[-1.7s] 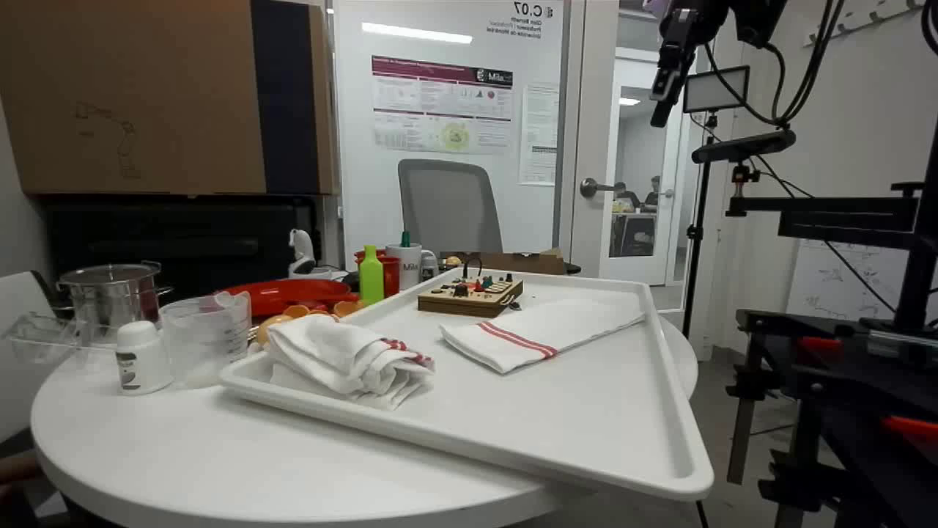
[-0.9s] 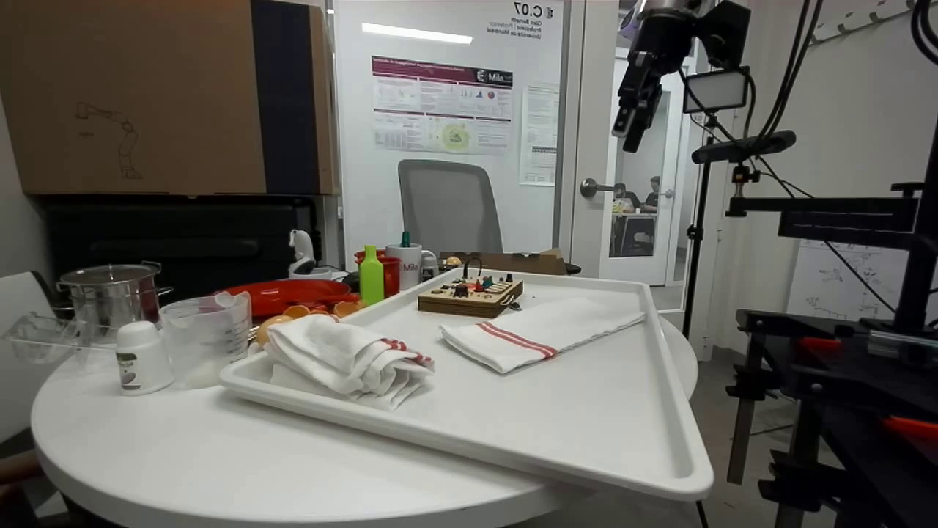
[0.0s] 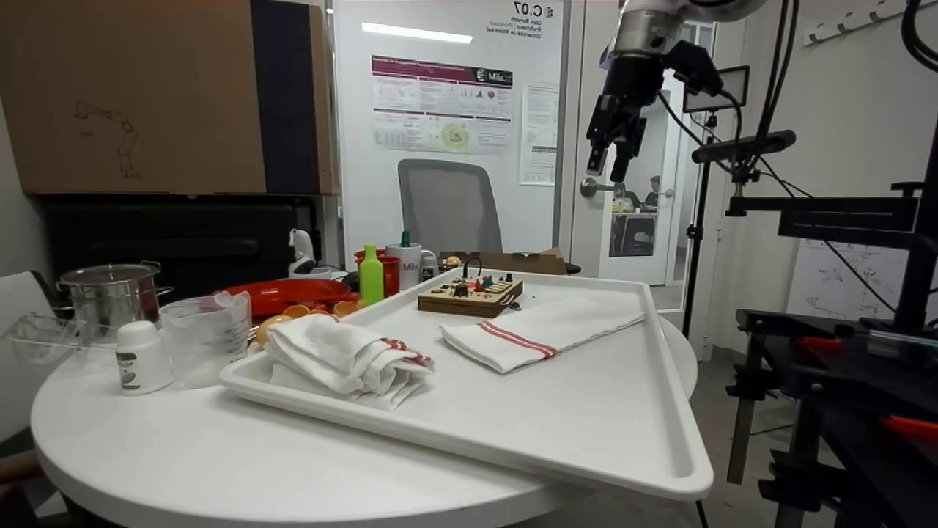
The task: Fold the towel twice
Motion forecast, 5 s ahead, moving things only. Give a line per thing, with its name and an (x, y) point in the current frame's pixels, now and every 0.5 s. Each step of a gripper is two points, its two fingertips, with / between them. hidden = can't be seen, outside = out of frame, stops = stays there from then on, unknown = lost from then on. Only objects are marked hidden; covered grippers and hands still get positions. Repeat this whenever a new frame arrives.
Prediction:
white towel with red stripes: (539, 331) (539, 331) (539, 331) (539, 331) (539, 331) (539, 331) (539, 331) (536, 332) (531, 328) (529, 319) (523, 316)
gripper: (613, 182)/(592, 177) (593, 235)/(564, 238) (604, 263)/(574, 269) (626, 280)/(595, 286) (633, 295)/(602, 301) (633, 302)/(606, 308) (626, 312)/(617, 314) (615, 309)/(615, 309) (585, 282)/(585, 282) (558, 249)/(558, 248) (547, 256)/(547, 256)

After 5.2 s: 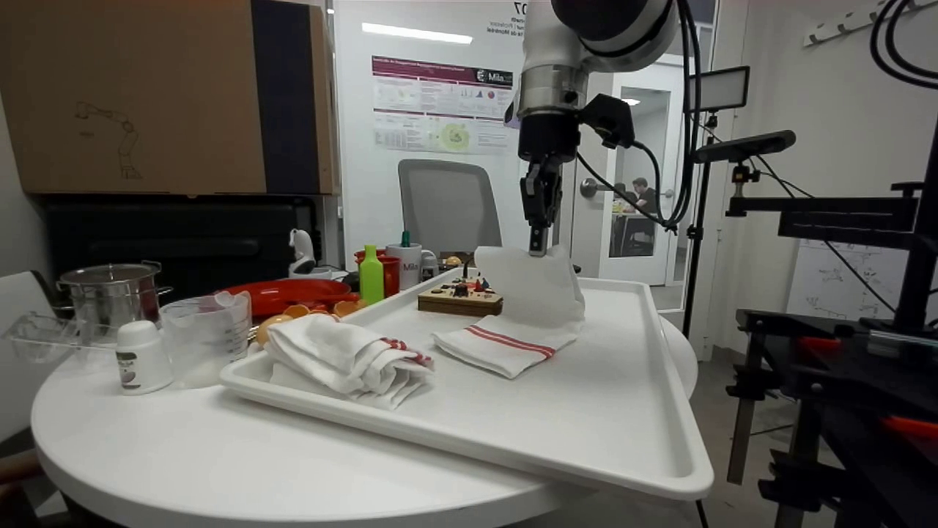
white towel with red stripes: (520, 315) (514, 313) (510, 321) (507, 334) (507, 337) (507, 337) (507, 337) (507, 337) (507, 338) (506, 336) (500, 323)
gripper: (536, 256)/(536, 256) (519, 255)/(519, 255) (519, 262)/(518, 262) (521, 268)/(514, 275) (527, 254)/(507, 262) (545, 268)/(521, 270) (552, 294)/(527, 295) (551, 311)/(527, 313) (550, 322)/(531, 323) (537, 323)/(533, 323) (520, 295)/(518, 295)

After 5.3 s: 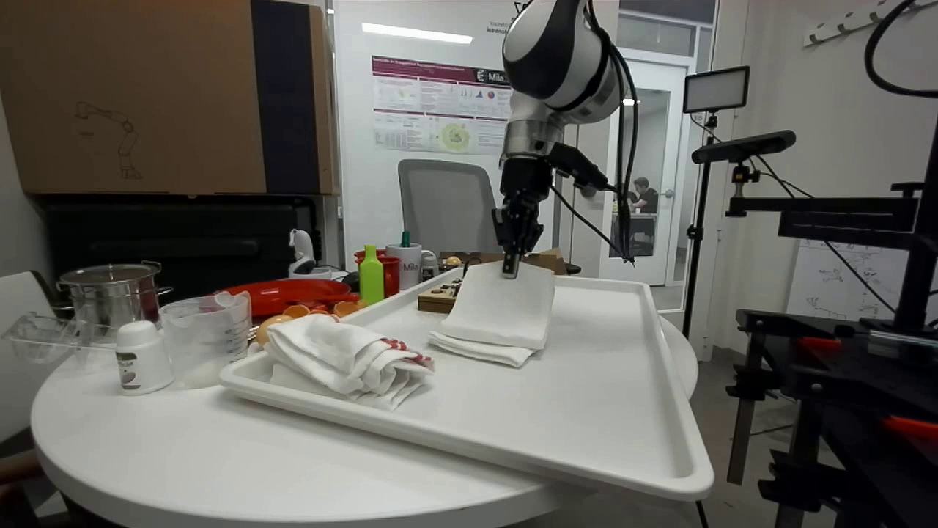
white towel with red stripes: (497, 315) (502, 322) (498, 328) (494, 331) (489, 334) (484, 336) (481, 340) stops
gripper: (512, 279)/(510, 279) (509, 284)/(507, 284) (502, 291)/(501, 291) (494, 291)/(492, 292) (491, 301)/(490, 303) (482, 303)/(481, 306) (478, 319)/(477, 323) (470, 342)/(468, 348) (475, 337)/(466, 373) (475, 323)/(460, 373) (470, 327)/(456, 380)

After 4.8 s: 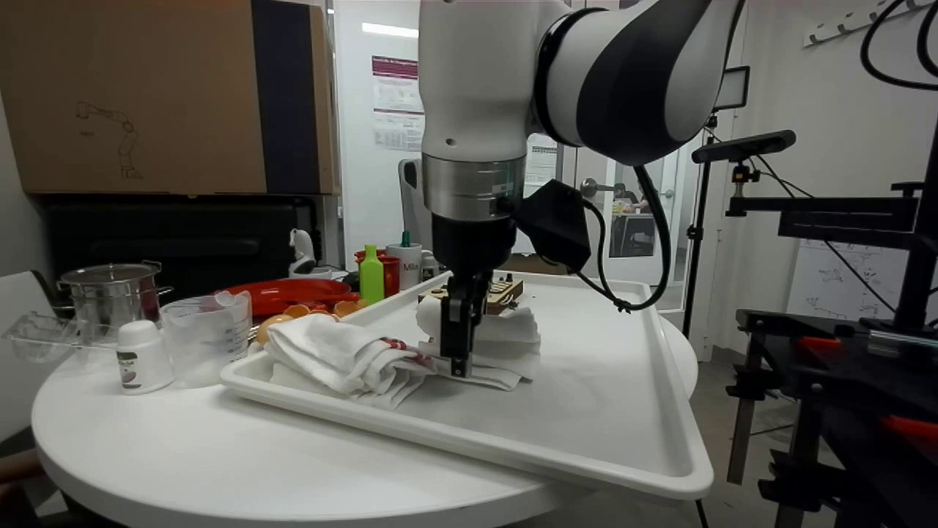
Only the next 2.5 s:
gripper: (473, 324)/(458, 375) (472, 335)/(460, 389) (476, 346)/(471, 402) (479, 361)/(484, 418) (443, 292)/(434, 330) (433, 263)/(420, 294)

